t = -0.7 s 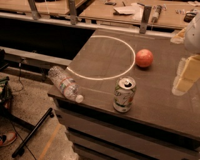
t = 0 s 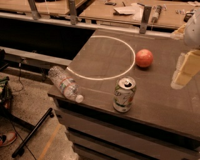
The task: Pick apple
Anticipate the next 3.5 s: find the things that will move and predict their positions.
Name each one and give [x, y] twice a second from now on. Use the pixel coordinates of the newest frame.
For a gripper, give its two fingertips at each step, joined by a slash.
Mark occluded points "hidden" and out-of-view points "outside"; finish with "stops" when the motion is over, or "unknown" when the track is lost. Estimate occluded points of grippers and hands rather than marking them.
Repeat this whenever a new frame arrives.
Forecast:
robot gripper: [176, 87]/[172, 36] [167, 82]/[166, 38] [158, 77]/[159, 40] [146, 75]/[151, 44] [138, 72]/[142, 49] [135, 69]/[137, 53] [136, 66]/[137, 52] [137, 64]/[137, 51]

